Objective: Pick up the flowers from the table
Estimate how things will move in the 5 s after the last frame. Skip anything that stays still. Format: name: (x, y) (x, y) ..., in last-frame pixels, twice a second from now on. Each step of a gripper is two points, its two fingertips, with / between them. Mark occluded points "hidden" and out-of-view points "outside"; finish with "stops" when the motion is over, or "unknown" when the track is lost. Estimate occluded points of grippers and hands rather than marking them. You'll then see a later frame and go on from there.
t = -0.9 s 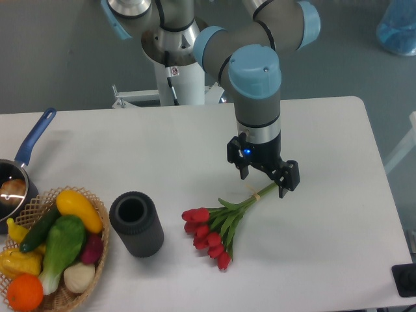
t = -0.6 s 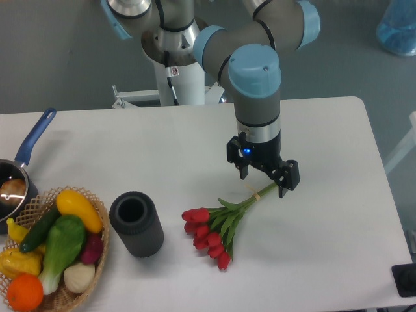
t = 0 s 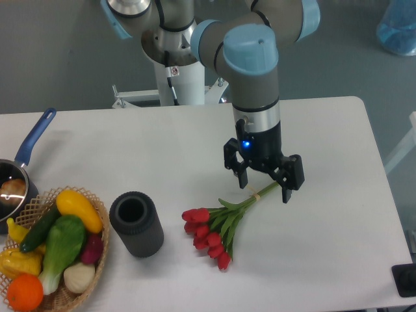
red tulip bouquet: (226, 221) (226, 221) (226, 221) (226, 221) (226, 221) (226, 221) (226, 221) (226, 221) (226, 221) (228, 224) (239, 222)
gripper: (285, 198)/(247, 184) (272, 212)/(225, 202) (222, 215)/(180, 197) (217, 214)/(175, 194) (235, 221)/(196, 203) (251, 223)/(214, 206) (257, 225)/(223, 207) (257, 224)/(226, 206) (245, 225)/(216, 206) (233, 226)/(219, 217) (237, 221)/(237, 221)

